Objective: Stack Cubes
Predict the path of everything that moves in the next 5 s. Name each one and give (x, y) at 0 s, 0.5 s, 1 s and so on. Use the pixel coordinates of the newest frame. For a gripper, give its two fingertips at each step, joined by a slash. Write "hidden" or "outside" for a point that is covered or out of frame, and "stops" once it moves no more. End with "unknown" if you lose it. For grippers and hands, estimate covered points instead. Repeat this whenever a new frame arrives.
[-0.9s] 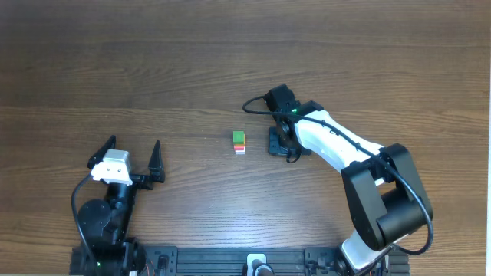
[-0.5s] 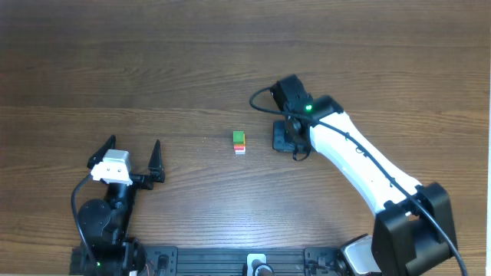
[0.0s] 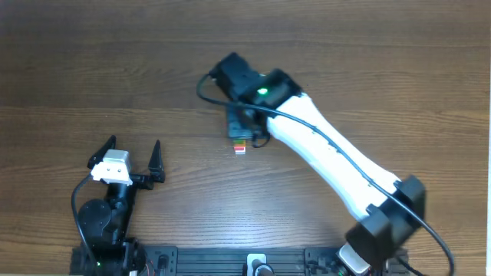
robot's right gripper: (248, 128)/(253, 127) (238, 140)/(243, 139) (237, 137)/(242, 137) (238, 135)/(243, 135) (238, 134)/(243, 134) (232, 134)/(249, 133) (224, 131)/(262, 129) (300, 74)/(343, 80) (362, 106)/(410, 116) (358, 132)/(404, 135) (342, 141)/(386, 140)

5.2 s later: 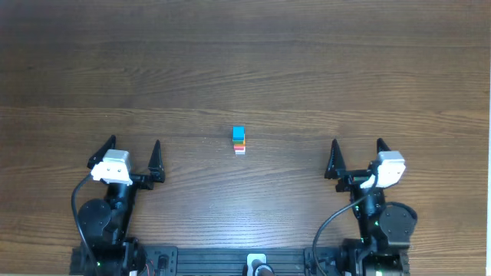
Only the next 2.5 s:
robot's right gripper: (338, 140)/(379, 139) (324, 146)/(364, 140) stops

